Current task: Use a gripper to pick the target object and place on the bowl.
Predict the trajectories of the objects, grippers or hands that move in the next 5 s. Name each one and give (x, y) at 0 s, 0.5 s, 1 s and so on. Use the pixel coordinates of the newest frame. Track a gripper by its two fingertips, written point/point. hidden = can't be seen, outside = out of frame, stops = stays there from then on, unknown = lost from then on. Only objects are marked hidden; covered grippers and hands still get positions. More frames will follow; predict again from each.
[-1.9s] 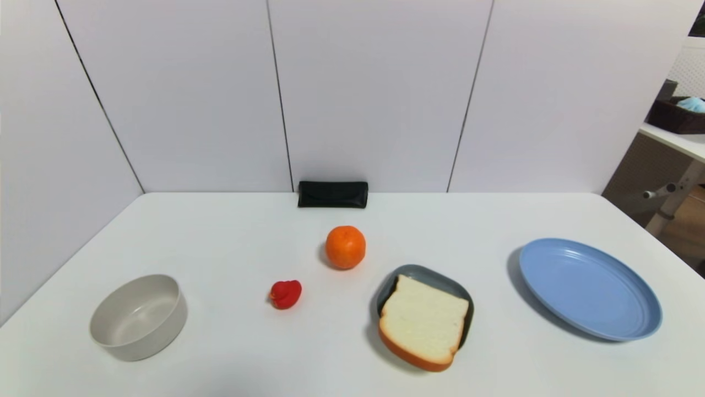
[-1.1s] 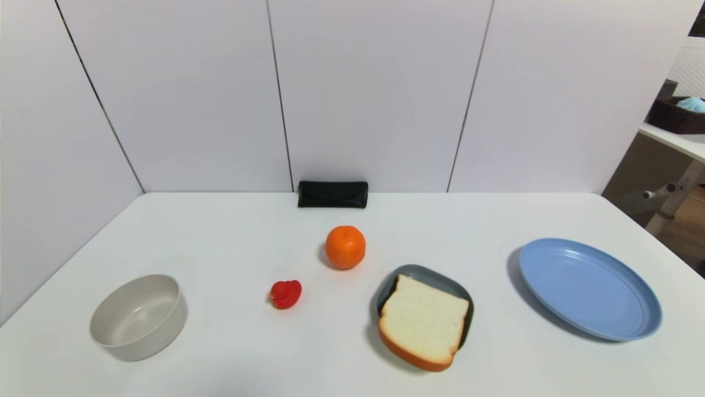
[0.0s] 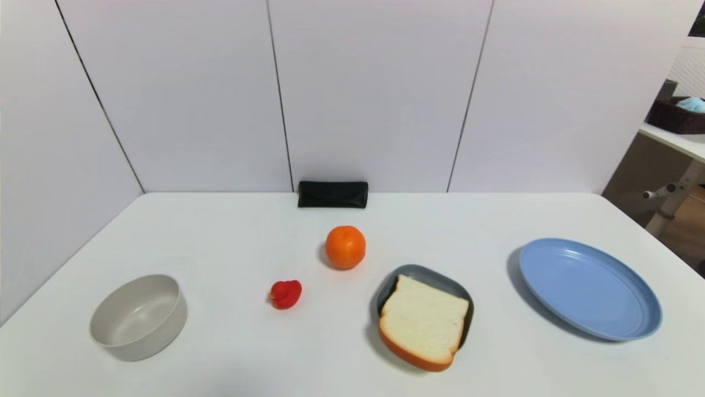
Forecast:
black robot gripper: outside outside (116, 237)/(161, 307) (230, 261)/(256, 336) (345, 285)/(351, 366) (387, 305)/(383, 371) (425, 323)/(412, 376) (429, 330)/(415, 373) (424, 329)/(412, 366) (421, 333)/(414, 358) (419, 336)/(415, 350)

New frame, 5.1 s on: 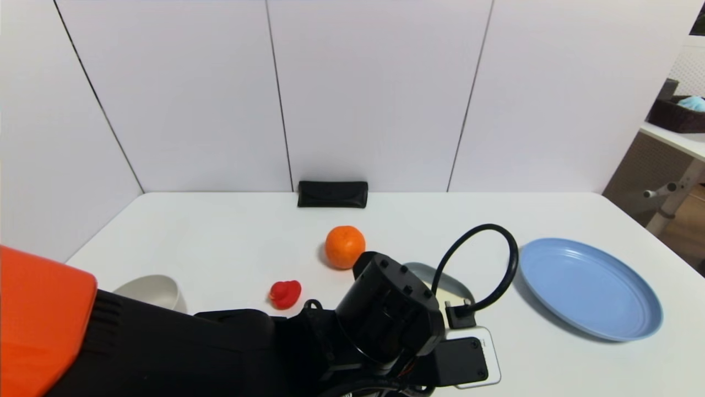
slice of white bread: (425, 319) (414, 314) (382, 283) (296, 261) (211, 238) (152, 244) (131, 287) (125, 302) (129, 298) (133, 294) (134, 286)
gray square plate: (427, 304) (421, 306) (409, 304) stops
black robot gripper: (419, 336)/(415, 350) (406, 331)/(403, 344) (368, 297)/(367, 312) (278, 273)/(279, 290) (187, 249)/(191, 267) (123, 256)/(129, 275) (100, 302)/(107, 320) (94, 319)/(102, 336) (101, 315)/(108, 333) (107, 312)/(114, 329) (109, 304)/(115, 321)

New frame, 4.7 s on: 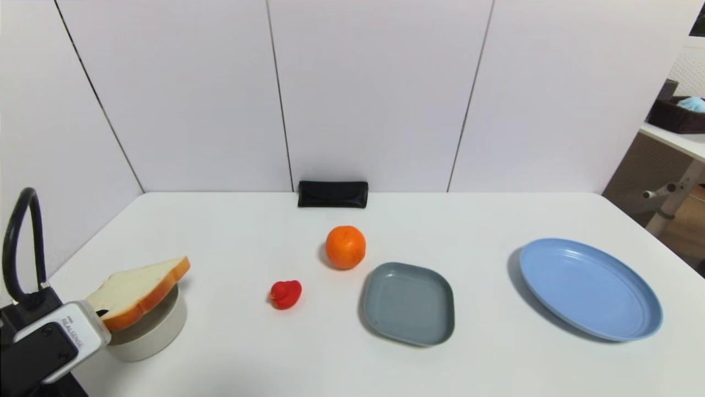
slice of white bread: (134, 292) (134, 283) (134, 275) (133, 285) (129, 297) (127, 305) (126, 311) stops
black robot gripper: (109, 311)/(116, 328) (108, 301)/(115, 318) (108, 291)/(115, 309) (106, 301)/(114, 319) (98, 295)/(121, 333) (93, 280)/(128, 336) (90, 266)/(132, 331) (82, 237)/(134, 313) (31, 200)/(68, 270) outside outside

